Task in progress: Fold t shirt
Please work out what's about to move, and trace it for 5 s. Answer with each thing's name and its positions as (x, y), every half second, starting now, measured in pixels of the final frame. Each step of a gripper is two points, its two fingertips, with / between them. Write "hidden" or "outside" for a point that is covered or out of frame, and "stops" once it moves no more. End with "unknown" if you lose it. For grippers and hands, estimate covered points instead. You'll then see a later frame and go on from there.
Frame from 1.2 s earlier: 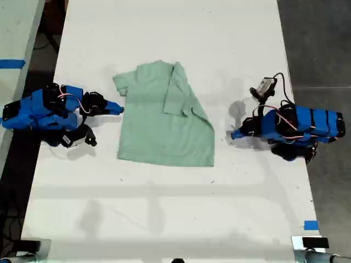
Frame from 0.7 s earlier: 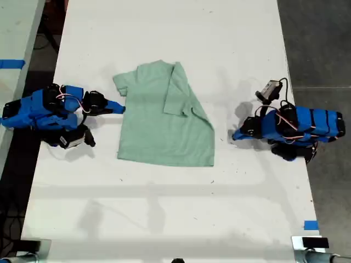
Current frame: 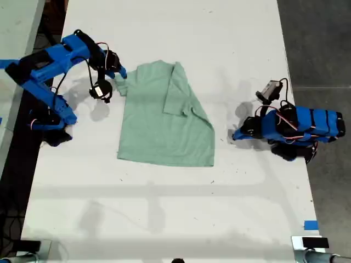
robot's left gripper: (122, 68)/(128, 68) (123, 74)/(129, 74) (136, 73)/(136, 73) (165, 85)/(169, 85) (128, 87)/(128, 87) (125, 118)/(125, 118) (124, 116)/(124, 116) stops

